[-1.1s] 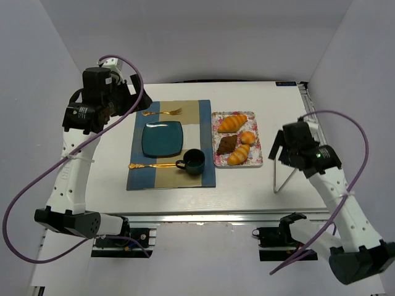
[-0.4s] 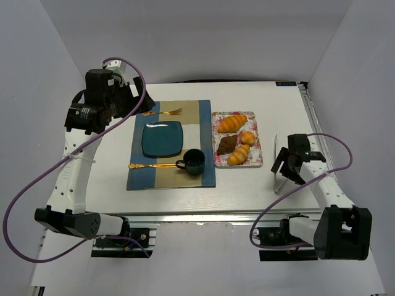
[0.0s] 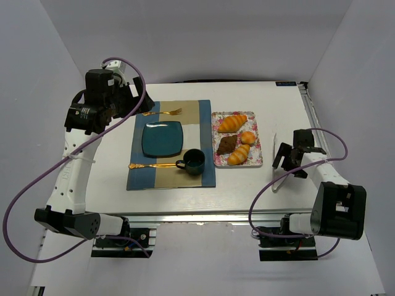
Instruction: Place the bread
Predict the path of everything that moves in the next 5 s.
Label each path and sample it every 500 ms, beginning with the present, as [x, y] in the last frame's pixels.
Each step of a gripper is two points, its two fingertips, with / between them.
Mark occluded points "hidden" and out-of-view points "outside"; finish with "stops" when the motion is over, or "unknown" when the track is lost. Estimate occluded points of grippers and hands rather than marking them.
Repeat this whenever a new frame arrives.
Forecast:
metal tongs: [283, 162] [283, 162] [283, 162] [282, 162] [278, 161] [268, 150] [259, 140] [253, 141] [252, 144] [230, 128] [181, 134]
round bread roll: [248, 138] [248, 138] [248, 138] [248, 138] [248, 138] [248, 138] [248, 138] [248, 137] [248, 136] [224, 119] [172, 126]
robot's left gripper: [132, 108]/[154, 103] [131, 108]/[153, 103] [131, 108]/[153, 103] [130, 108]/[152, 103] [130, 109]/[152, 104] [130, 108]/[152, 103] [129, 102]/[152, 96] [128, 102]/[151, 97] [128, 102]/[151, 97] [128, 102]/[150, 96] [119, 98]/[144, 93]
robot's right gripper: [276, 168]/[295, 175] [276, 165]/[295, 172] [274, 167]/[293, 174] [272, 169]/[291, 176] [274, 171]/[287, 176] [281, 136]/[292, 141] [256, 144]/[267, 147] [250, 148]/[261, 150] [251, 151]/[260, 153] [238, 120]/[246, 120] [168, 149]/[175, 146]

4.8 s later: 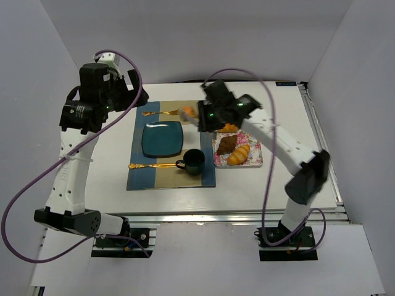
metal tongs: [196, 123] [165, 146] [179, 140] [233, 130] [246, 160] [253, 156] [237, 113] [178, 120] [181, 131] [188, 129] [258, 134]
round bread roll: [188, 113] [154, 140] stops
small golden croissant: [239, 155] [239, 155] [239, 155] [239, 155] [239, 155] [246, 147] [223, 96] [163, 115] [169, 129] [171, 136] [172, 136]
robot's right gripper: [198, 130]/[206, 129] [167, 152]/[175, 148] [165, 144]/[178, 140] [229, 132]/[243, 134] [244, 166]/[257, 171] [246, 172]/[250, 174] [240, 113]/[245, 115] [179, 125]/[183, 125] [185, 139]/[190, 138] [183, 139]/[194, 138] [269, 119]/[281, 123]

